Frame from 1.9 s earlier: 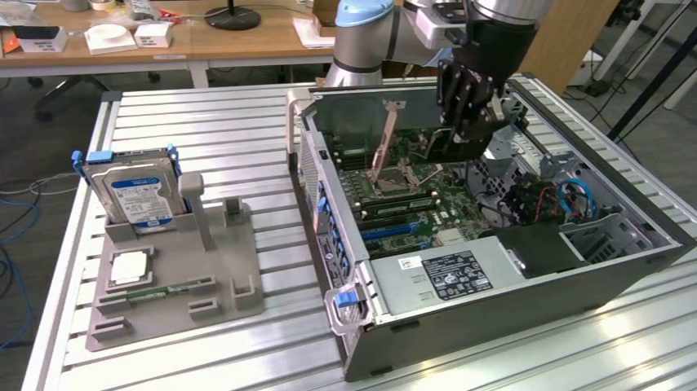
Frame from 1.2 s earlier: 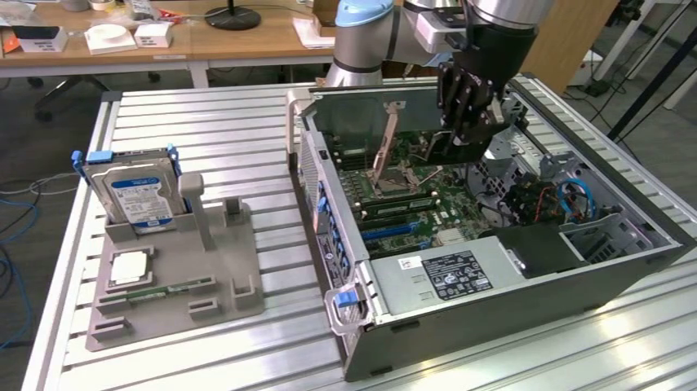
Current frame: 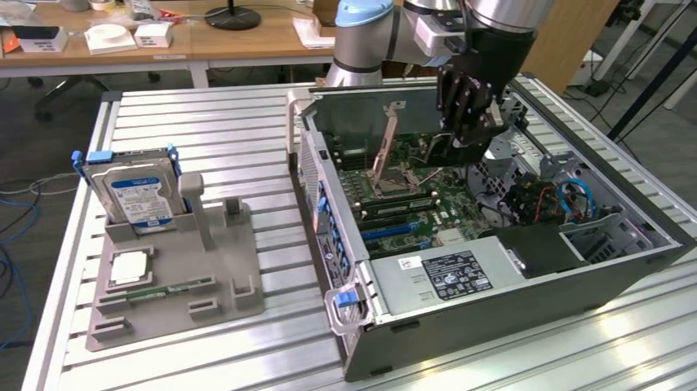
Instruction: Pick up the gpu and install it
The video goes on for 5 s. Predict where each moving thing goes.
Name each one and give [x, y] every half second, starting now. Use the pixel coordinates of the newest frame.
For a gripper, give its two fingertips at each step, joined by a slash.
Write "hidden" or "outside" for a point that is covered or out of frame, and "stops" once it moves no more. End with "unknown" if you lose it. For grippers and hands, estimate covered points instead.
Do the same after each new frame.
graphics card with metal bracket: [432, 151] [431, 155] [430, 157] [430, 158] [429, 159] [429, 160] [429, 160] [429, 161] [428, 163] stops
gripper: [443, 149]/[448, 157] [443, 152]/[448, 161] [443, 154]/[448, 162] [443, 154]/[448, 162] [442, 155]/[447, 164] [442, 156]/[447, 164] [441, 156]/[447, 164] [441, 156]/[447, 164] [440, 159]/[445, 168] stops

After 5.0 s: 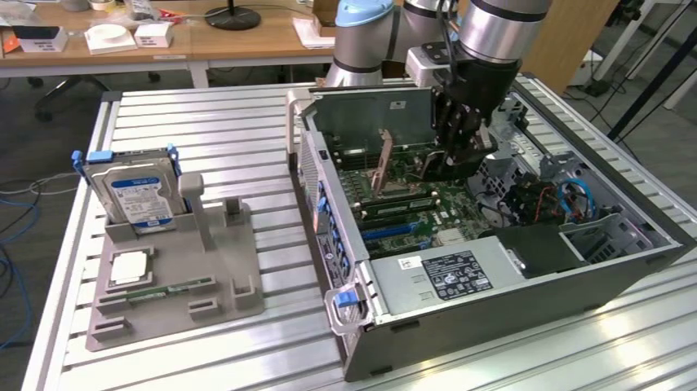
graphics card with metal bracket: [426, 167] [426, 168] [425, 170] [425, 173] [424, 175] [424, 177] [423, 179] [423, 181] [422, 183] stops
gripper: [438, 164]/[443, 173] [438, 165]/[443, 173] [438, 167]/[443, 176] [438, 170]/[443, 179] [437, 172]/[442, 180] [437, 174]/[442, 183] [437, 176]/[442, 185] [437, 178]/[442, 187] [436, 181]/[441, 190] stops

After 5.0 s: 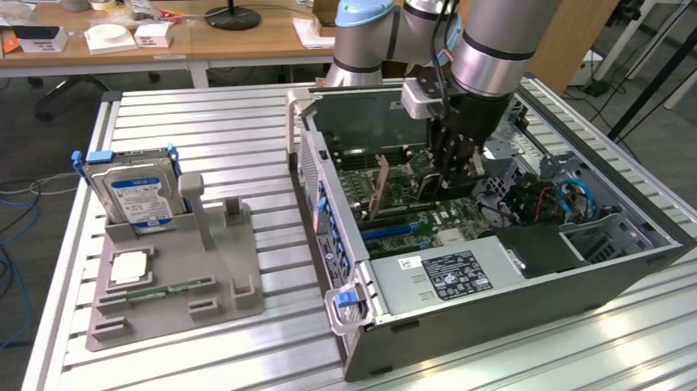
graphics card with metal bracket: [420, 188] [419, 190] [417, 192] [416, 193] [416, 194] [416, 195] [415, 195] [415, 195] [415, 195] [413, 197] [411, 199]
gripper: [434, 186]/[439, 195] [431, 189]/[436, 197] [429, 191]/[433, 199] [428, 192]/[433, 201] [427, 193]/[432, 201] [427, 193]/[432, 201] [427, 193]/[432, 202] [427, 193]/[432, 202] [427, 193]/[432, 202] [426, 195]/[431, 204] [421, 198]/[426, 207]

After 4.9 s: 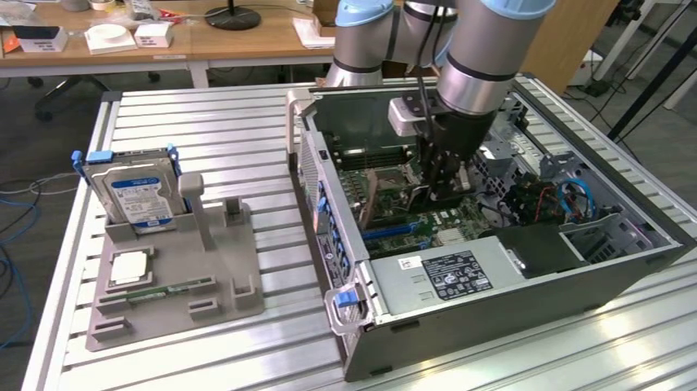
graphics card with metal bracket: [412, 199] [408, 202] [404, 206] [400, 208] [397, 209] [394, 212] [392, 215] stops
gripper: [422, 198]/[427, 206] [417, 201]/[421, 210] [412, 204]/[416, 212] [408, 205]/[412, 214] [404, 206]/[408, 215] [400, 209]/[404, 218] [398, 210]/[402, 219] stops

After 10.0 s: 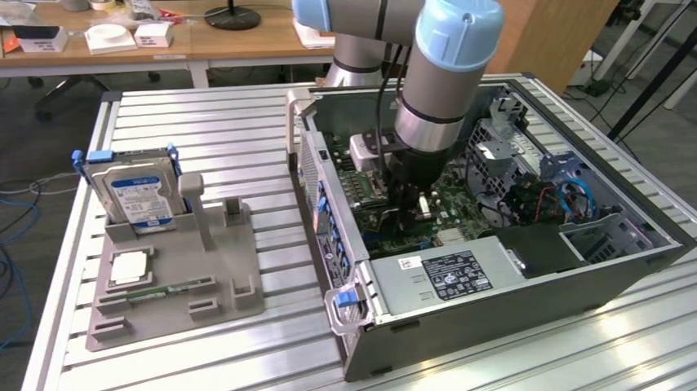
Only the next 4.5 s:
gripper: [392, 213]/[400, 232] [395, 204]/[403, 223] [397, 196]/[405, 215] [398, 201]/[403, 212] [400, 205]/[401, 207] stops

